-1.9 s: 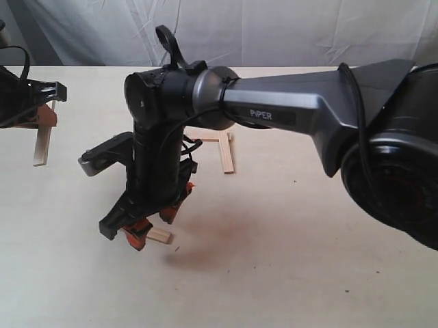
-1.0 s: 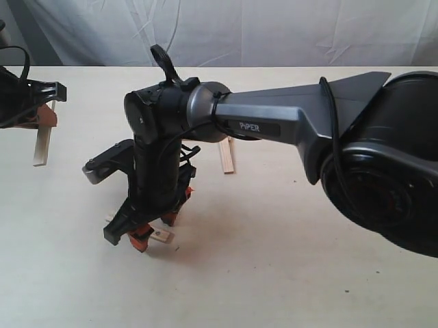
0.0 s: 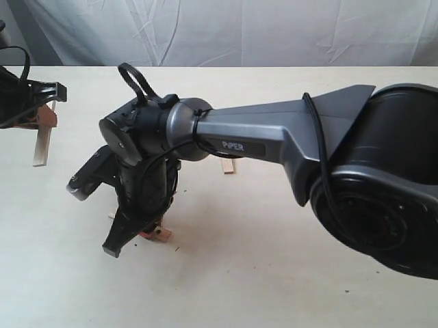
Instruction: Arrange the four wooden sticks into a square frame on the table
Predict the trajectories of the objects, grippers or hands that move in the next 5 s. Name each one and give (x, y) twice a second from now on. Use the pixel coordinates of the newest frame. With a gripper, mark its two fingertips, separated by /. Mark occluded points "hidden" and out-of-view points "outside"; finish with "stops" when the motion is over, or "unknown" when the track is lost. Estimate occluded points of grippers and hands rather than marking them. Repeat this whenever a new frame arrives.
wooden stick with holes: (140, 226) (125, 186) (95, 182) (79, 173) (79, 170) (82, 171) (79, 169) stops
plain wooden stick: (45, 133) (45, 133) hidden (55, 140) (57, 142) (60, 143) (57, 141) stops
robot's left gripper: (44, 124)/(58, 122) (44, 125)/(58, 123) (58, 131)/(71, 130) (59, 134)/(72, 133) (58, 132)/(71, 131) (61, 132)/(74, 131) (57, 129)/(71, 128) (57, 128)/(71, 128) (60, 127)/(73, 128) (59, 127)/(73, 128) (58, 122)/(79, 122)
robot's right gripper: (146, 241)/(154, 228) (128, 191)/(134, 177) (100, 195)/(106, 181) (86, 182)/(92, 166) (80, 174)/(86, 158) (91, 177)/(96, 161) (86, 173)/(91, 157) (83, 171)/(88, 156) stops

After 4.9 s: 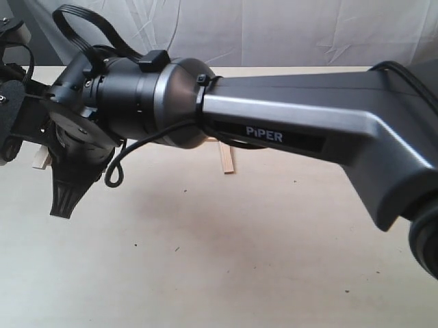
wooden stick with holes: (73, 165) (94, 170) (148, 145) (186, 141) (193, 153) (199, 159) (200, 161) stops
plain wooden stick: (52, 137) (75, 145) (132, 126) (168, 126) (175, 138) (181, 144) (182, 146) stops
robot's left gripper: (58, 126)/(79, 126) (51, 100)/(73, 101) (42, 92)/(64, 93) (42, 90)/(64, 91) (42, 89)/(64, 90) (42, 87)/(64, 87) (42, 86)/(64, 87) (49, 89)/(49, 89) outside outside outside
robot's right gripper: (79, 171)/(85, 155) (84, 176)/(90, 160) (167, 155)/(170, 145) (199, 153)/(199, 143) (205, 157)/(206, 148) (207, 165)/(208, 156) (205, 152)/(208, 136) (286, 105)/(286, 105) outside outside outside

